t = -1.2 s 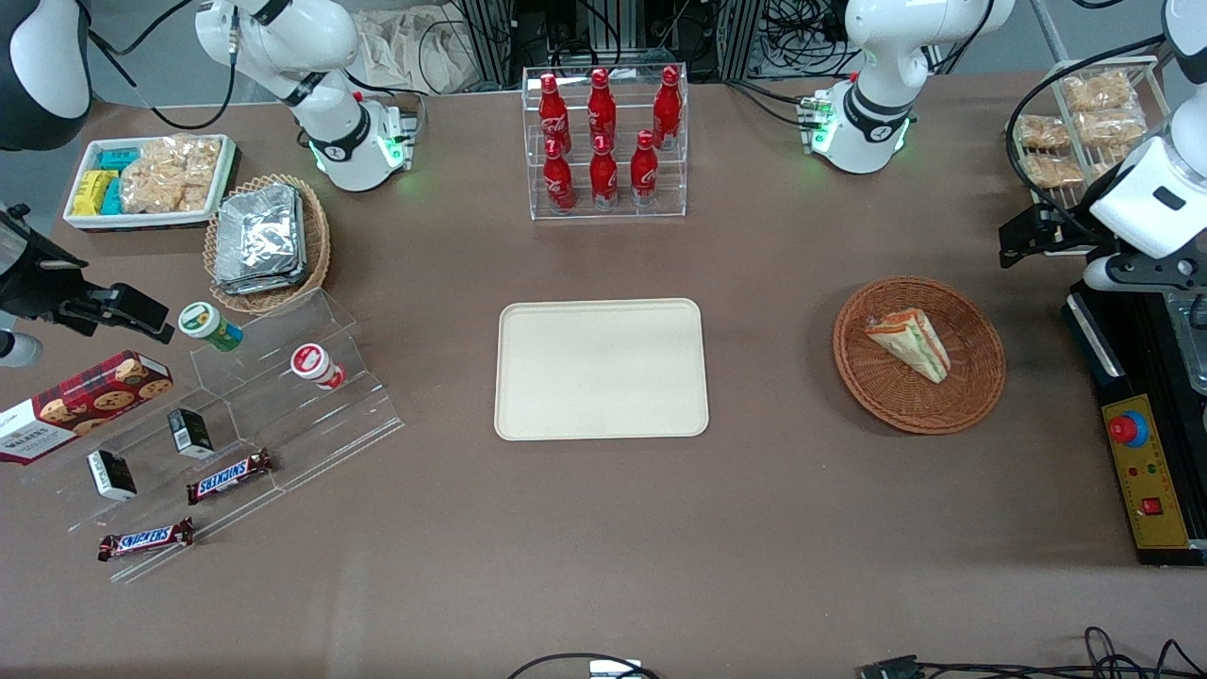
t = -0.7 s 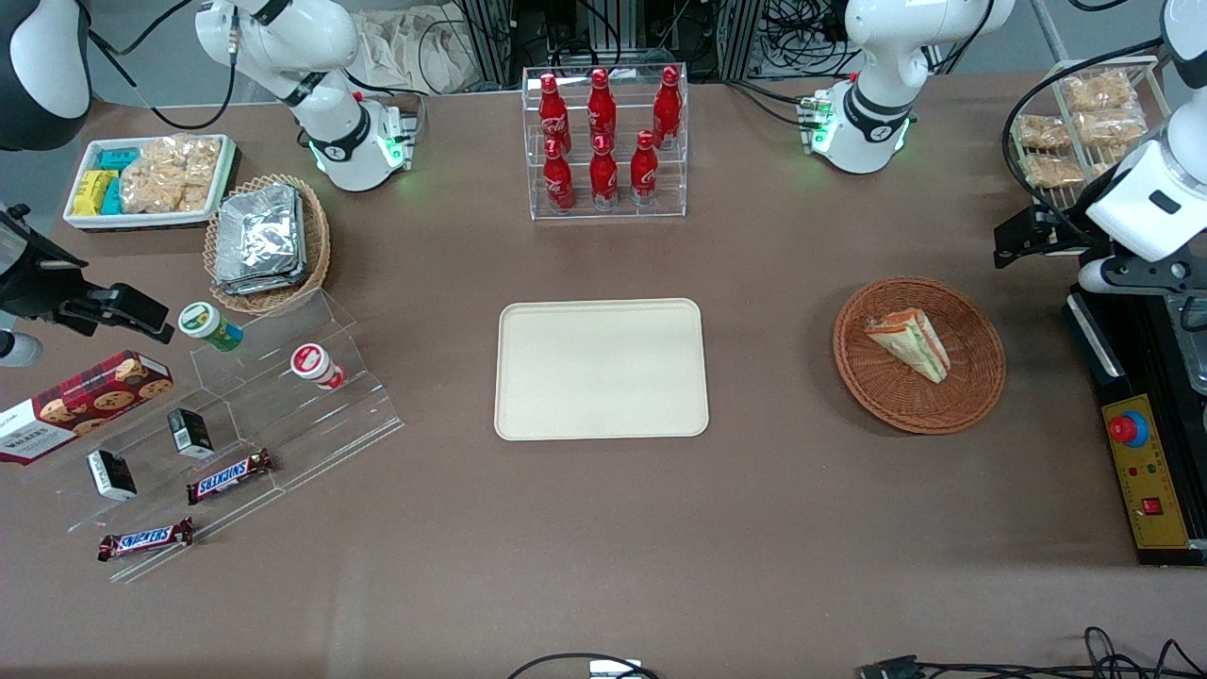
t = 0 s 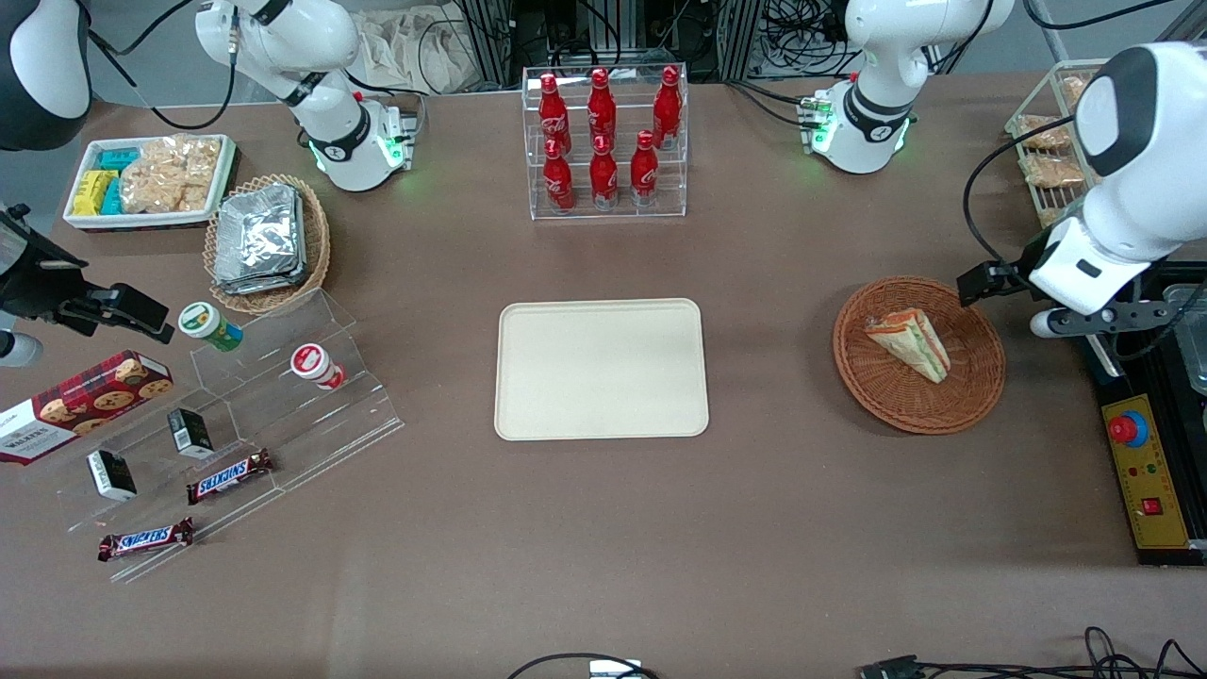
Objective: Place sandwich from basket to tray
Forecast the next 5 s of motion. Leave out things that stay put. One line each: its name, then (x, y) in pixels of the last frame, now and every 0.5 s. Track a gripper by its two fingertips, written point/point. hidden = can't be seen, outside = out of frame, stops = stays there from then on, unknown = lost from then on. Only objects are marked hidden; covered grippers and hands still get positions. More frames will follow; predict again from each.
wrapped triangular sandwich: (911, 343) (911, 343) (911, 343) (911, 343) (911, 343) (911, 343) (912, 344) (916, 344) (912, 338) (855, 342) (797, 346)
gripper: (964, 301)/(1029, 295) (949, 315)/(1004, 298) (933, 329)/(976, 304) (914, 340)/(952, 312) (892, 344)/(927, 316) (887, 346)/(921, 319) (889, 347)/(915, 327) (909, 337)/(919, 329) (899, 327)/(912, 321) (846, 329)/(856, 327) (795, 324)/(805, 323)

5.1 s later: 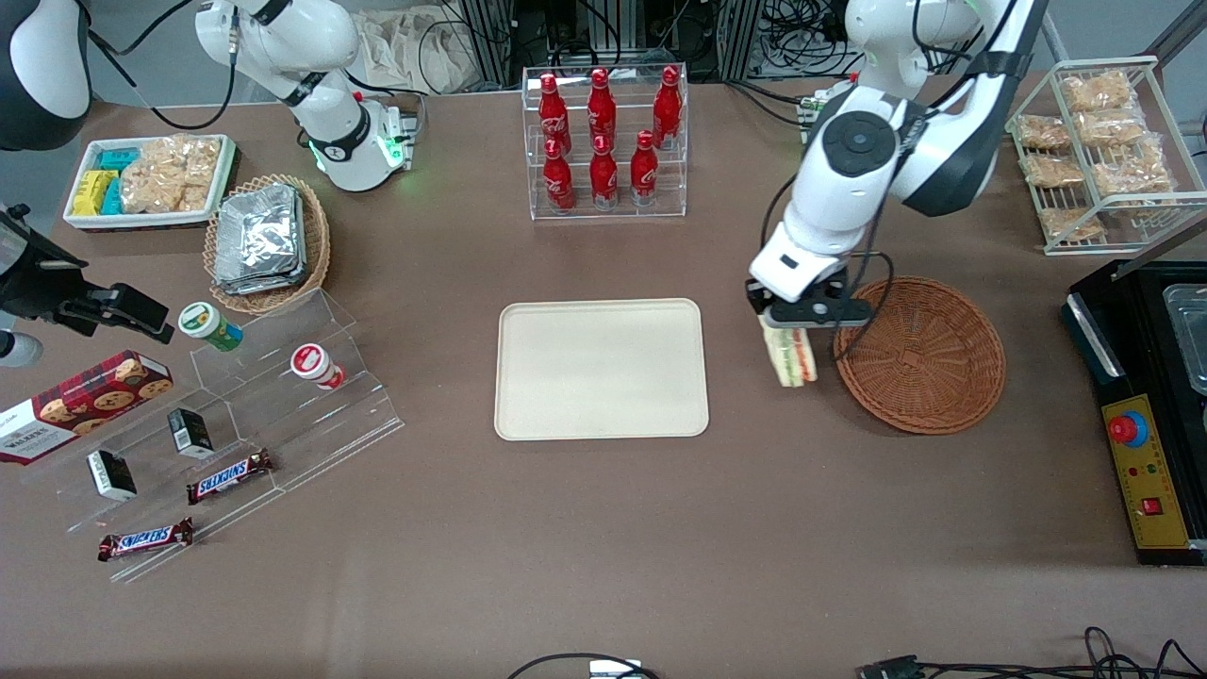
wrapped triangular sandwich: (786, 347) (730, 345) (695, 342) (673, 346) (664, 347) (661, 344) hidden (660, 343) stops
gripper: (777, 322)/(788, 321) (725, 318)/(735, 319) (686, 311)/(695, 313) (673, 327)/(682, 329) (659, 328)/(667, 330) (650, 328)/(668, 331) (637, 336)/(685, 343) (674, 374)/(730, 371) (761, 398)/(819, 380) (818, 390)/(881, 371) (931, 328)/(1001, 318)

